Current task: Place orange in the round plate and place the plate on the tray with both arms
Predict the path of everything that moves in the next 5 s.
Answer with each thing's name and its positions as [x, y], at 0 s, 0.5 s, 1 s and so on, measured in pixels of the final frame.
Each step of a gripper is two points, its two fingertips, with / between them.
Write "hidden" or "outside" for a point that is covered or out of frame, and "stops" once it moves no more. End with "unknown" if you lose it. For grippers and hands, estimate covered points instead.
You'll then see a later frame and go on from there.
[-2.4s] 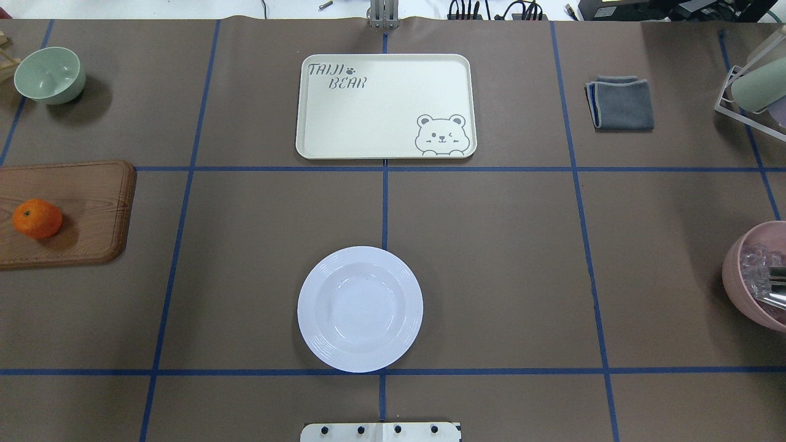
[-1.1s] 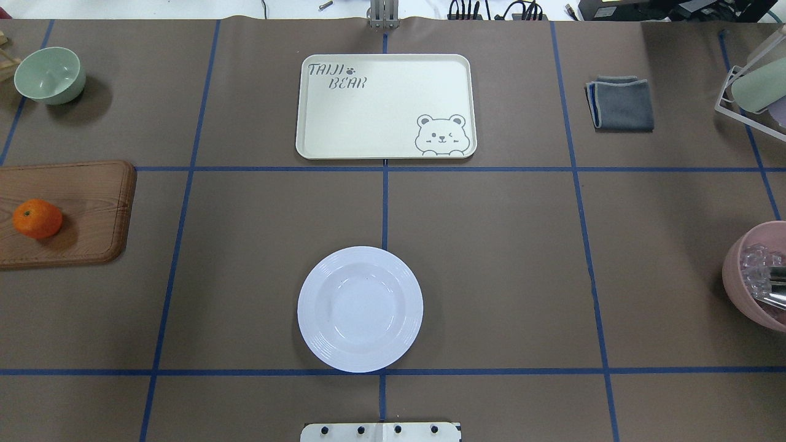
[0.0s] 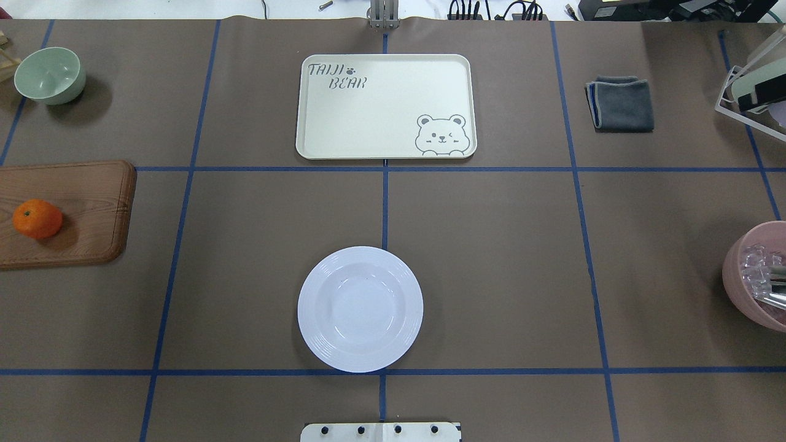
orange: [38, 219] [38, 219] [38, 219] [39, 217] [39, 216] [40, 215] [43, 208] [71, 180] [189, 184] [294, 227] [350, 285]
robot's left gripper: outside outside outside/[39, 211] [16, 216]/[57, 224] [18, 214]/[60, 221] [19, 214]/[59, 221] [28, 208]/[61, 214] [57, 177]/[93, 177] [177, 184]/[214, 177] [293, 241]/[334, 231] [344, 303]/[383, 295]
robot's right gripper: [743, 105]/outside [645, 140]/[696, 141] [620, 156]/[672, 158] [620, 157]/[672, 159] [621, 156]/[672, 158] [620, 156]/[672, 157] [620, 156]/[671, 157] [610, 154]/[661, 158] [558, 149]/[608, 163] [517, 157]/[563, 178] [493, 172]/[538, 195]

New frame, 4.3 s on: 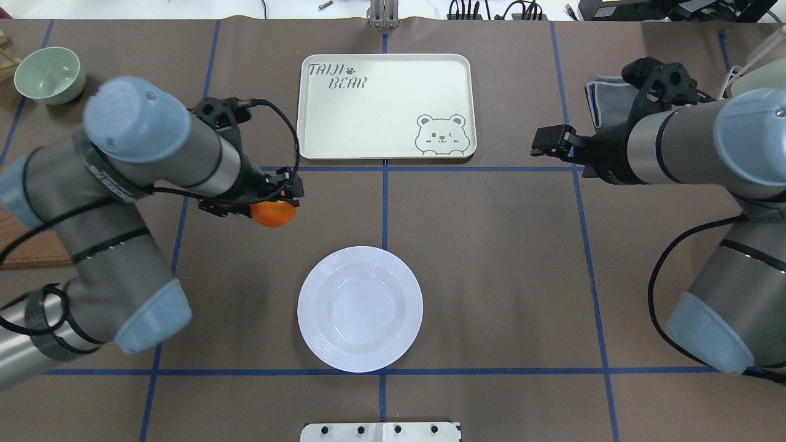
orange: [273, 205] [329, 263] [368, 308] [361, 314] stops
robot's left gripper: [255, 213]/[295, 204] [336, 286]/[376, 276] [346, 316]/[386, 308] [340, 304]/[390, 296] [275, 227]/[327, 222] [105, 136]/[157, 146] outside outside outside stops
robot's right gripper: [532, 151]/[580, 171] [498, 168]/[543, 191] [489, 177]/[534, 200] [481, 189]/[526, 211] [454, 219]/[496, 242] [425, 273]/[462, 298] [416, 302]/[447, 324] [408, 315]/[435, 337] [399, 321]/[423, 343] [398, 324]/[418, 342] [391, 319]/[408, 335]

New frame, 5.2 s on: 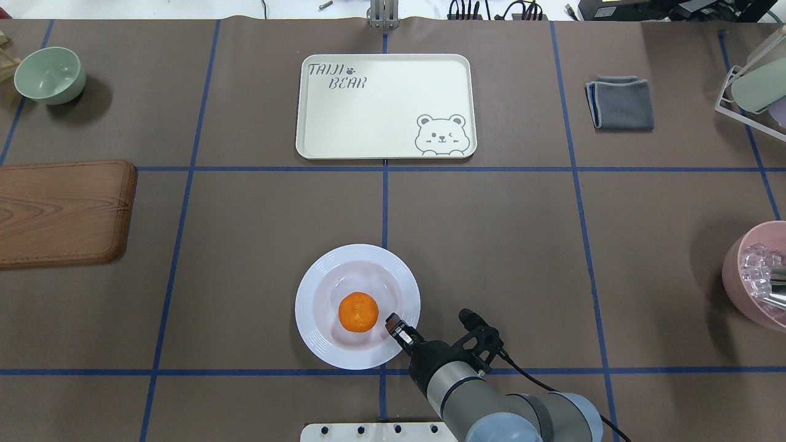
orange: [357, 312] [349, 274] [350, 243] [358, 179] [366, 109] [367, 68] [374, 66] [378, 71] [380, 75] stops
white round plate: [357, 306] [354, 291] [354, 263] [360, 199] [366, 128] [365, 82] [374, 79] [378, 84] [378, 88] stops
robot's right gripper: [390, 317]/[404, 330] [392, 302]/[396, 306] [394, 273]/[396, 276] [399, 215]/[400, 218] [405, 139]/[406, 142] [395, 94]/[396, 97] [402, 92]/[403, 95] [396, 96]/[405, 112] [415, 104]/[450, 128] [525, 87]/[569, 91] [714, 73]/[758, 66]

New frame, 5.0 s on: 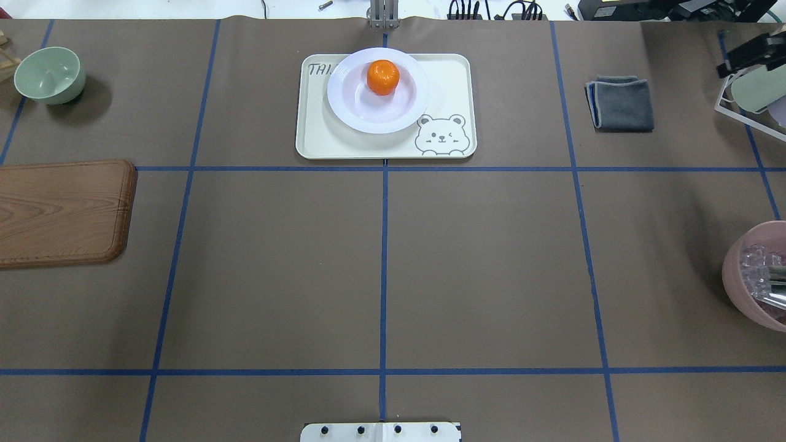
robot's right gripper: [724, 73]/[768, 66] outside outside outside outside outside outside outside outside stops

